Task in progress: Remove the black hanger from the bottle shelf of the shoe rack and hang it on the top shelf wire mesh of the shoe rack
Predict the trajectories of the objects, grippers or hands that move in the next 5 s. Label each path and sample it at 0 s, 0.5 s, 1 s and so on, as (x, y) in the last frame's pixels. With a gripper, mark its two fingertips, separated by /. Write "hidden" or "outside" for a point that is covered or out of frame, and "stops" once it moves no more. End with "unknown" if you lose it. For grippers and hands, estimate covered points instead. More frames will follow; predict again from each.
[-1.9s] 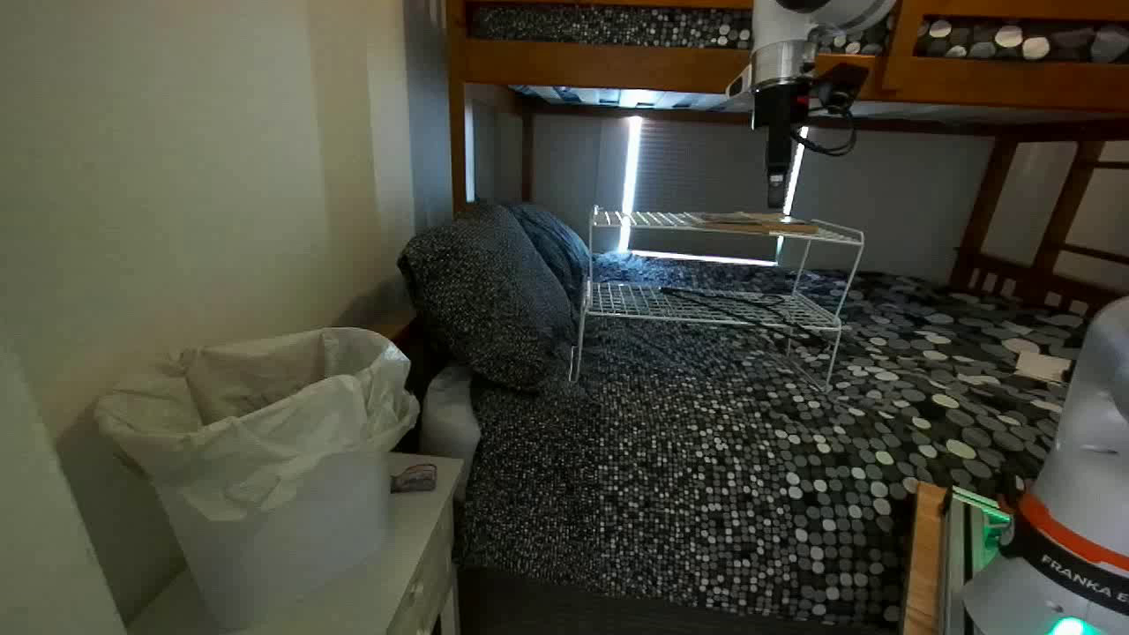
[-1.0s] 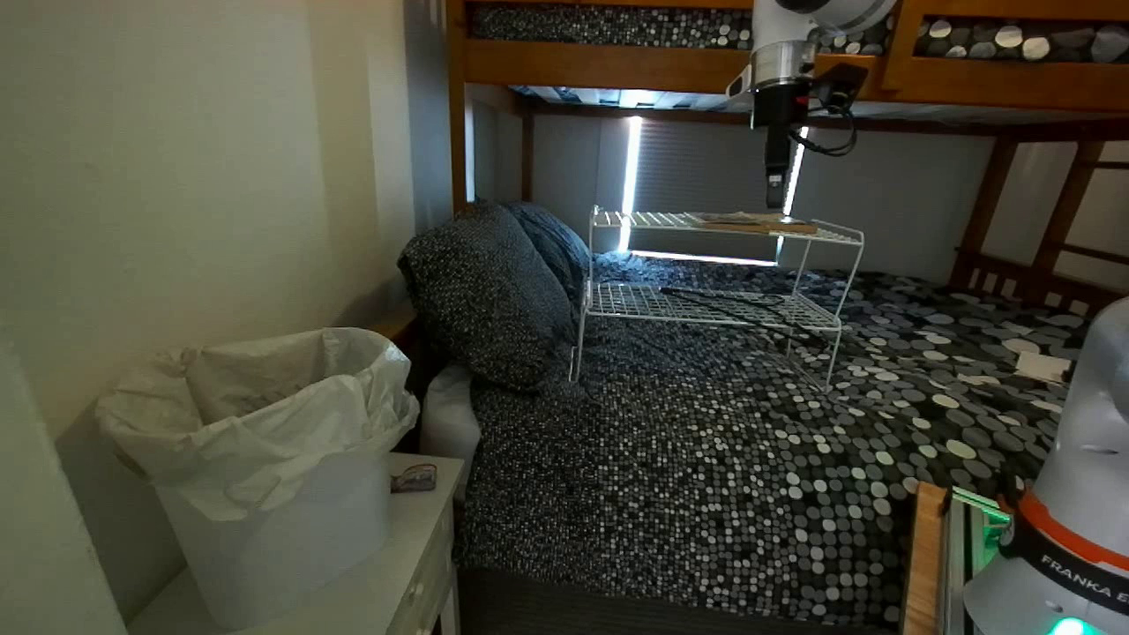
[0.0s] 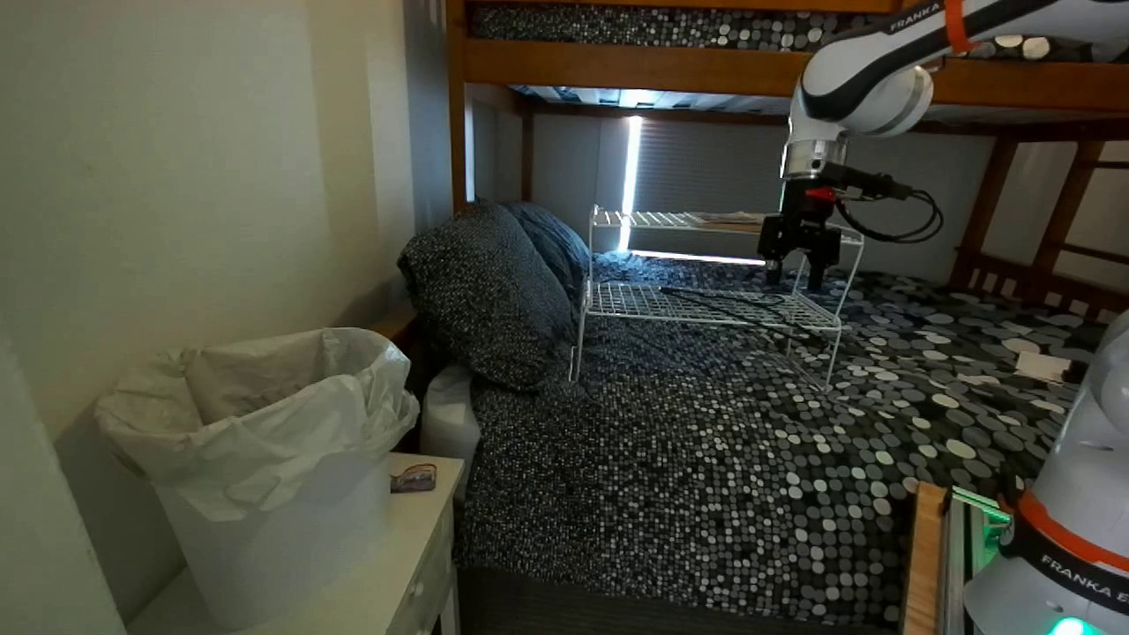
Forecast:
gripper: (813, 291)/(775, 287) (824, 316)/(779, 310) (828, 319)/(783, 312) (831, 327)/(788, 319) (836, 340)/(795, 330) (842, 348)/(803, 335) (843, 348)/(806, 331) (820, 340)/(797, 330) (804, 338)/(788, 331) (798, 338)/(794, 337) (802, 334)/(798, 333)

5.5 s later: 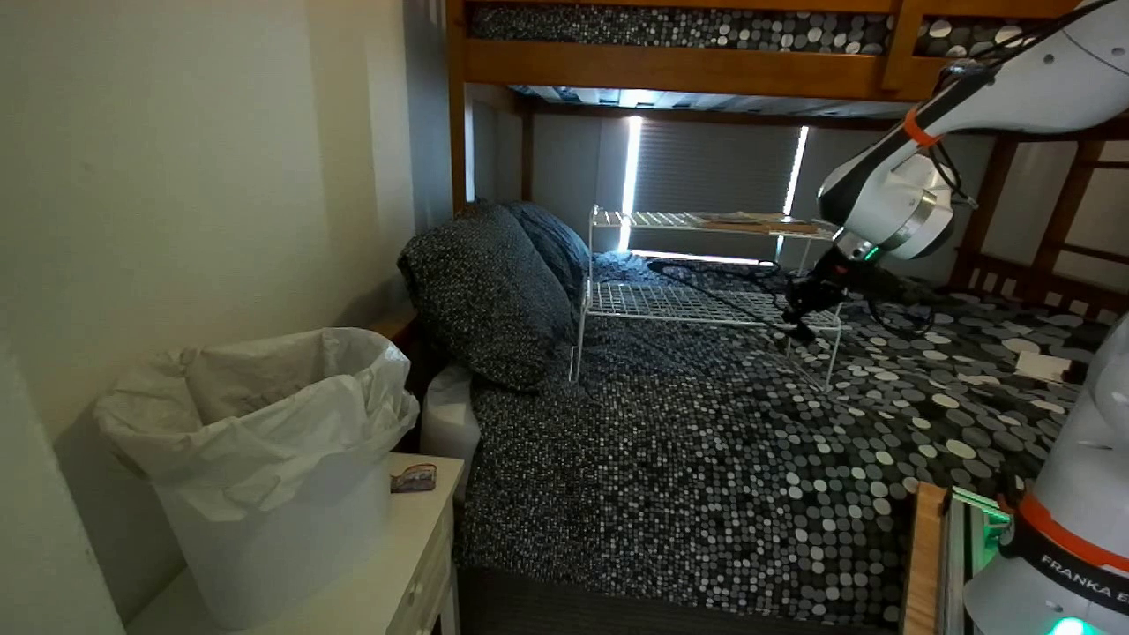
black hanger: (734, 295) (706, 318) (693, 325) (697, 328) (705, 323) (711, 311) (711, 290) (705, 278) (697, 271) (689, 263) (686, 278)
gripper: (789, 322)/(785, 321) (769, 343)/(765, 343) (755, 347)/(752, 348) (762, 347)/(759, 349) (774, 323)/(770, 325) (784, 328)/(781, 331) (783, 301)/(779, 304) (780, 255)/(776, 259) (771, 243)/(767, 246) (760, 271)/(757, 275) (757, 290)/(755, 294)

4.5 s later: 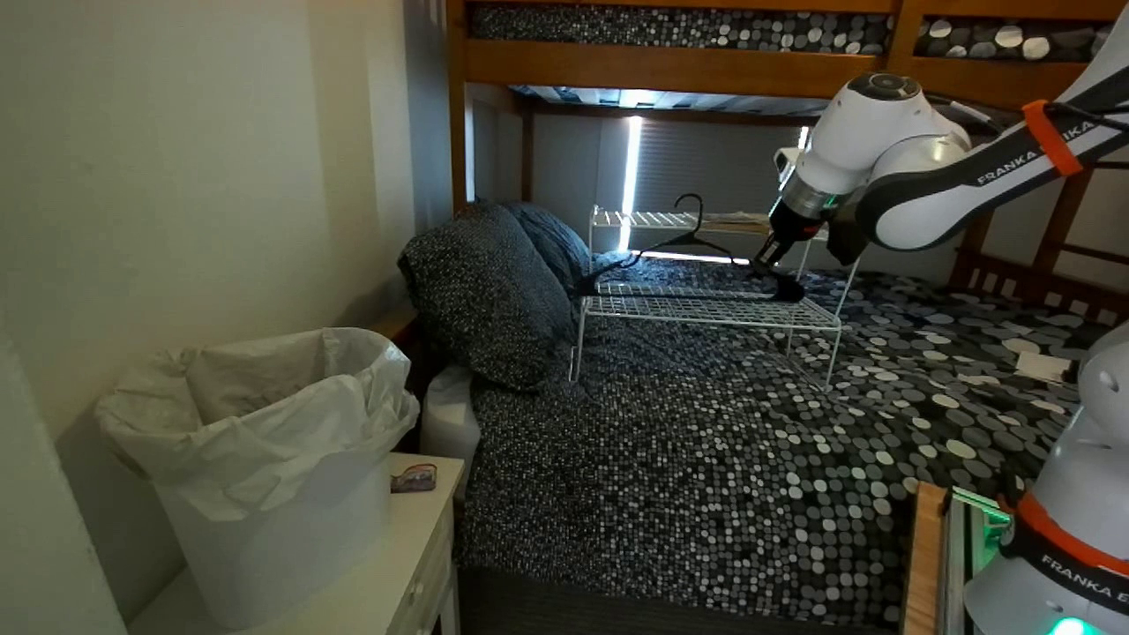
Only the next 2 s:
black hanger: (688, 263) (686, 279) (684, 295) (680, 296) (676, 297)
gripper: (759, 273)/(756, 277) (757, 291)/(754, 295) (754, 295)/(750, 300) (757, 281)/(742, 304) (763, 259)/(740, 284)

